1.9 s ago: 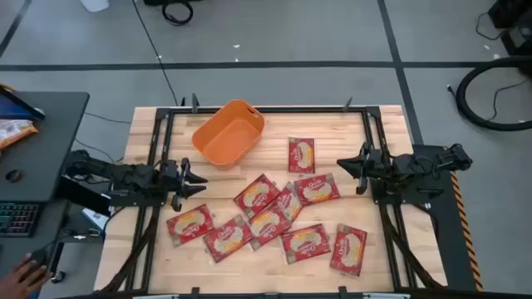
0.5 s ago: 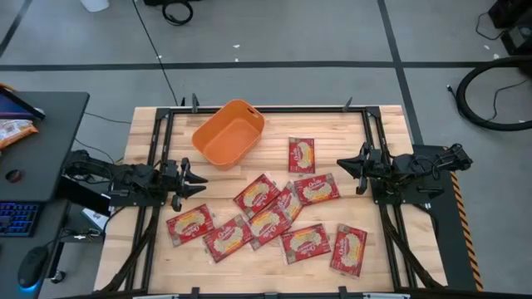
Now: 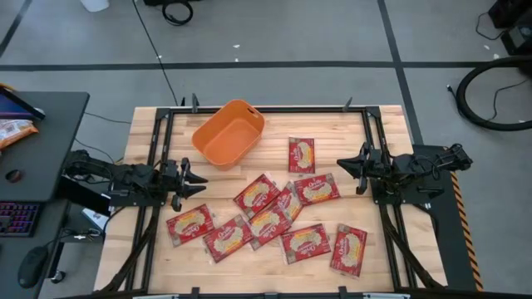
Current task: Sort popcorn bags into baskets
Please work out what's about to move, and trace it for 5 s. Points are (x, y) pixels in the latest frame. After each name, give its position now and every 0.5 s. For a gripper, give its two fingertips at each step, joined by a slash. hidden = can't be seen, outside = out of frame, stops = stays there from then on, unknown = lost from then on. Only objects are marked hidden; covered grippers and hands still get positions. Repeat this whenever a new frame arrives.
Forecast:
red popcorn bag: (317, 189) (317, 189) (317, 189) (317, 189) (317, 189) (317, 189) (317, 189) (309, 187) (296, 183) (267, 172) (247, 156)
robot's left gripper: (207, 181)/(206, 187) (201, 176)/(199, 182) (199, 174)/(197, 181) (196, 162)/(195, 167) (194, 158)/(194, 164) stops
robot's right gripper: (336, 161)/(337, 160) (349, 144)/(349, 143) (340, 144)/(341, 143) (314, 178)/(314, 175) (313, 198)/(313, 188) (313, 205)/(313, 196) (318, 202)/(318, 194) (318, 200)/(318, 199) (301, 189)/(301, 188) (271, 179)/(271, 178) (256, 156)/(256, 156)

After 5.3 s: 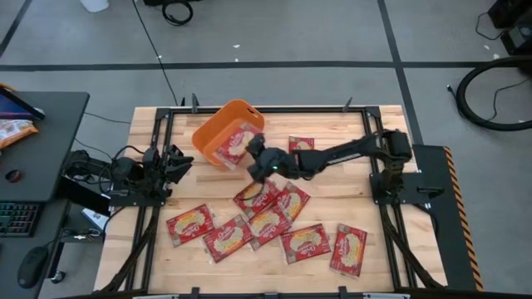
red popcorn bag: (257, 195) (257, 195) (257, 195) (257, 195) (257, 195) (257, 195) (257, 191) (257, 185) (256, 178) (246, 160) (236, 146)
robot's left gripper: (194, 158)/(192, 163) (194, 158)/(192, 163) (202, 165)/(201, 171) (201, 164)/(201, 171) (199, 161)/(200, 168) stops
robot's right gripper: (246, 147)/(246, 147) (237, 140)/(237, 139) (244, 144)/(242, 139) (267, 158)/(266, 153) (271, 195)/(268, 190) (269, 209)/(264, 200) (266, 208)/(261, 199) (267, 198)/(266, 196) (265, 182)/(265, 182) (257, 159)/(257, 159) (246, 148)/(246, 148)

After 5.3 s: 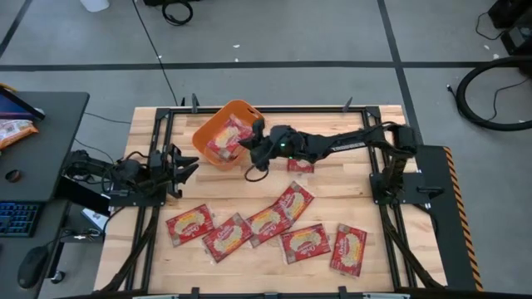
red popcorn bag: (301, 154) (301, 154) (301, 154) (301, 154) (301, 154) (302, 154) (300, 157) (295, 160) (294, 161) (296, 161) (289, 162)
robot's right gripper: (239, 142)/(239, 142) (233, 139)/(233, 136) (249, 150)/(247, 143) (282, 160)/(281, 152) (303, 158)/(303, 152) (305, 154)/(309, 149) (299, 159)/(296, 153) (290, 168)/(288, 163) (290, 175)/(292, 165) (293, 173)/(293, 167) (294, 170)/(294, 169)

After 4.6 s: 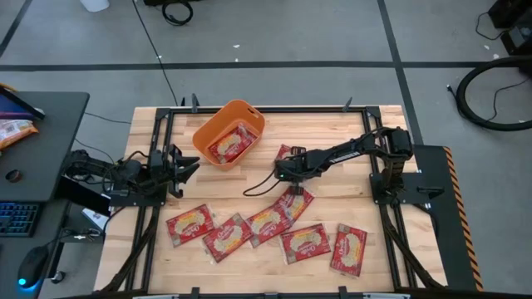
red popcorn bag: (296, 161) (288, 162) (267, 159) (243, 155) (233, 142) (229, 140) stops
robot's right gripper: (293, 172)/(293, 168) (290, 171)/(290, 170) (263, 173)/(263, 172) (246, 162)/(245, 161) (245, 149)/(244, 147) (236, 148)/(235, 146) (239, 146)/(236, 141) (247, 195)/(244, 188) (271, 230)/(266, 222) (275, 243)/(269, 231) (274, 232)/(269, 225)

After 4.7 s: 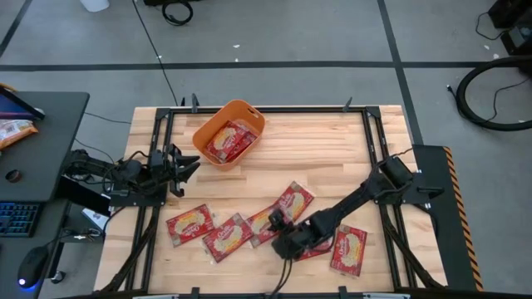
red popcorn bag: (268, 224) (266, 209) (263, 194) (249, 167) (234, 140) stops
red popcorn bag: (228, 238) (227, 236) (226, 235) (226, 235) (226, 235) (226, 235) (226, 235) (226, 235) (225, 233) (225, 232) (227, 222)
robot's right gripper: (275, 240)/(268, 230) (272, 227)/(271, 224) (268, 199)/(267, 199) (261, 162)/(261, 160) (240, 145)/(239, 143) (247, 142)/(245, 136) (256, 195)/(253, 188) (245, 234)/(240, 227) (235, 251)/(229, 244) (238, 246)/(233, 240) (237, 230)/(237, 230)

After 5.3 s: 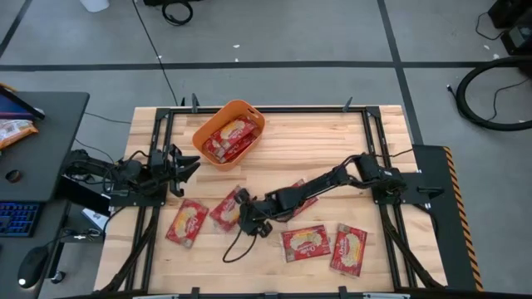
red popcorn bag: (230, 208) (249, 193) (258, 193) (258, 193) (258, 193) (259, 191) (264, 187) (267, 187) stops
robot's right gripper: (240, 217)/(240, 217) (249, 196)/(249, 196) (254, 173)/(254, 173) (261, 197)/(258, 189) (260, 212)/(256, 201) (260, 206)/(258, 201) (260, 203)/(260, 203) (281, 207)/(281, 206) (277, 204)/(274, 194) (271, 206)/(267, 196) (269, 199)/(269, 198)

